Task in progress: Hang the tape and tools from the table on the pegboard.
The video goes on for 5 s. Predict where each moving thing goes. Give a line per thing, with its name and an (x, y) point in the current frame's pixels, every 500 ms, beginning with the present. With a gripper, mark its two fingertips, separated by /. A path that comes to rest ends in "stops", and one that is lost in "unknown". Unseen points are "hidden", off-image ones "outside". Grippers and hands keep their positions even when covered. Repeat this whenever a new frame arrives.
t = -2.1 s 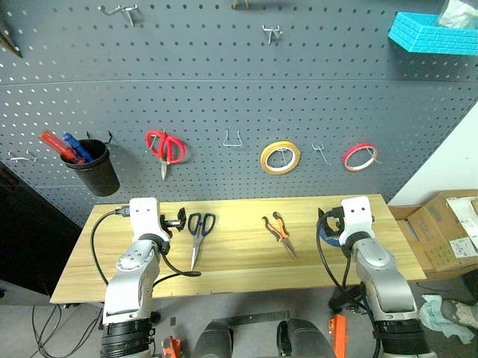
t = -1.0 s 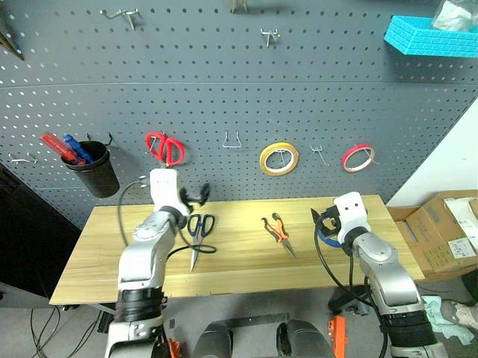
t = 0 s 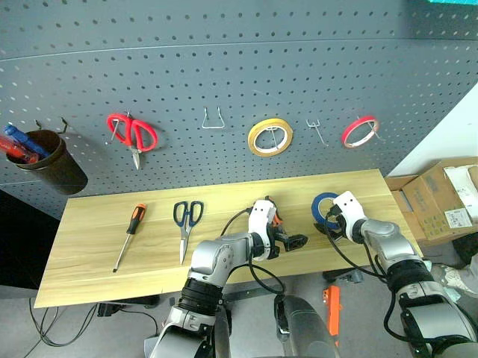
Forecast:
blue tape roll: (329, 210) (330, 208) (335, 208) (351, 202) (342, 172) (321, 157) (308, 162) (309, 166) (307, 159) (320, 146) (320, 144)
orange-handled pliers: (275, 220) (275, 218) (275, 218) (274, 223) (272, 233) (273, 234) (273, 235) (275, 236) (275, 231) (280, 223) (279, 221)
blue-handled scissors: (187, 227) (187, 225) (187, 224) (190, 230) (192, 242) (193, 243) (194, 243) (196, 242) (195, 237) (197, 227) (194, 225)
orange and black screwdriver: (131, 235) (131, 233) (132, 232) (137, 237) (139, 249) (141, 250) (142, 250) (143, 249) (143, 244) (143, 232) (140, 230)
left gripper: (279, 229)/(308, 239) (278, 227)/(305, 238) (275, 224)/(301, 234) (270, 210)/(294, 220) (271, 195)/(293, 204) (268, 184)/(289, 190) (271, 183)/(292, 189) (265, 193)/(287, 200) (242, 230)/(265, 233) (230, 241)/(254, 242) (231, 241)/(254, 242)
right gripper: (314, 225)/(335, 210) (317, 222)/(331, 212) (325, 220)/(331, 215) (333, 217)/(340, 211) (318, 190)/(326, 183) (304, 176)/(314, 167) (297, 184)/(318, 171) (289, 207)/(316, 194) (277, 219)/(300, 207) (270, 230)/(289, 217) (266, 228)/(284, 216)

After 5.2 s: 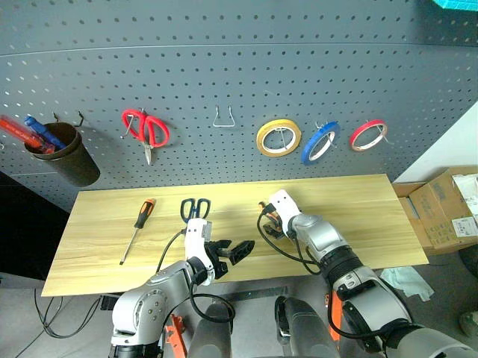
blue tape roll: (320, 143) (321, 143) (322, 145) (326, 155) (329, 163) (329, 164) (329, 165) (328, 166) (321, 162) (317, 151) (319, 142)
orange-handled pliers: (278, 220) (275, 218) (272, 196) (258, 133) (244, 87) (244, 103) (246, 122) (247, 128) (237, 129) (225, 116) (221, 107)
blue-handled scissors: (193, 224) (193, 224) (194, 226) (201, 229) (206, 231) (207, 231) (208, 231) (208, 232) (202, 232) (195, 227) (193, 222)
orange and black screwdriver: (139, 229) (138, 229) (138, 231) (148, 232) (155, 232) (156, 232) (158, 233) (158, 234) (150, 236) (141, 232) (139, 227)
left gripper: (232, 241)/(255, 242) (237, 237)/(260, 239) (210, 215)/(231, 215) (191, 176)/(209, 174) (197, 150)/(216, 146) (204, 151)/(223, 147) (199, 161)/(220, 158) (188, 173)/(214, 172) (182, 197)/(208, 197) (179, 227)/(203, 226) (177, 234)/(199, 235)
right gripper: (264, 227)/(282, 216) (272, 225)/(281, 220) (268, 204)/(277, 199) (252, 144)/(263, 139) (237, 100)/(250, 95) (237, 114)/(249, 110) (246, 142)/(262, 135) (257, 168)/(281, 155) (254, 202)/(275, 178) (247, 234)/(256, 202) (249, 245)/(255, 211)

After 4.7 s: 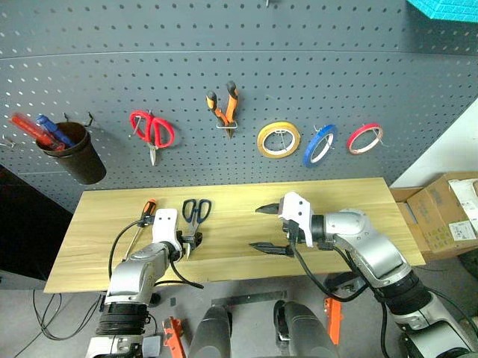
blue tape roll: (319, 145) (319, 140) (319, 139) (319, 140) (320, 148) (326, 160) (323, 164) (324, 164) (325, 164) (321, 163) (312, 163)
orange-handled pliers: (224, 110) (220, 104) (218, 102) (218, 103) (227, 113) (242, 126) (240, 131) (240, 132) (240, 132) (237, 133) (229, 132)
blue-handled scissors: (194, 224) (193, 222) (193, 220) (191, 216) (177, 194) (162, 170) (166, 151) (170, 158) (174, 164) (170, 161) (167, 158)
orange and black screwdriver: (140, 228) (137, 227) (136, 227) (136, 228) (139, 231) (155, 232) hidden hidden hidden hidden (147, 239)
left gripper: (177, 235)/(200, 236) (177, 234)/(199, 235) (184, 232)/(191, 233) (182, 231)/(189, 231) (170, 213)/(176, 214) (156, 196)/(164, 197) (160, 176)/(167, 176) (165, 182)/(172, 182) (170, 187)/(176, 188) (159, 176)/(186, 175) (141, 218)/(168, 216)
right gripper: (249, 244)/(255, 210) (249, 245)/(255, 212) (246, 240)/(255, 206) (243, 220)/(256, 190) (242, 194)/(261, 168) (240, 182)/(257, 157) (243, 176)/(262, 153) (246, 175)/(265, 152) (249, 173)/(268, 151) (248, 175)/(265, 151) (249, 196)/(265, 172)

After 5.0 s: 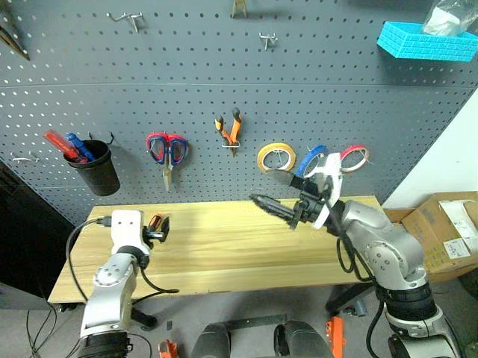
blue tape roll: (312, 163) (317, 149) (322, 134) (323, 125) (326, 122) (326, 122) (328, 133) (323, 152) (337, 165) (334, 166) (332, 166)
orange-handled pliers: (229, 132) (224, 114) (216, 94) (208, 83) (206, 78) (208, 78) (219, 93) (231, 117) (255, 128) (252, 128) (250, 130)
blue-handled scissors: (167, 158) (152, 144) (135, 130) (126, 123) (119, 120) (125, 119) (140, 128) (158, 145) (187, 147) stops
orange and black screwdriver: (147, 239) (140, 232) (130, 225) (127, 220) (132, 217) (138, 212) (162, 220) (107, 205) (90, 97) (105, 84) (111, 108)
left gripper: (141, 218)/(168, 216) (129, 206)/(155, 205) (129, 204)/(156, 205) (127, 203)/(150, 204) (130, 199)/(143, 200) (134, 195)/(146, 196) (163, 204)/(173, 206) (102, 195)/(113, 196) (85, 83)/(96, 83) (97, 70)/(109, 69) (96, 84)/(121, 82)
right gripper: (249, 196)/(265, 172) (219, 211)/(240, 187) (228, 207)/(250, 186) (240, 208)/(262, 190) (243, 208)/(265, 190) (227, 194)/(248, 176) (226, 179)/(248, 162) (224, 180)/(242, 161) (207, 148)/(226, 132) (209, 144)/(229, 127) (218, 149)/(239, 131)

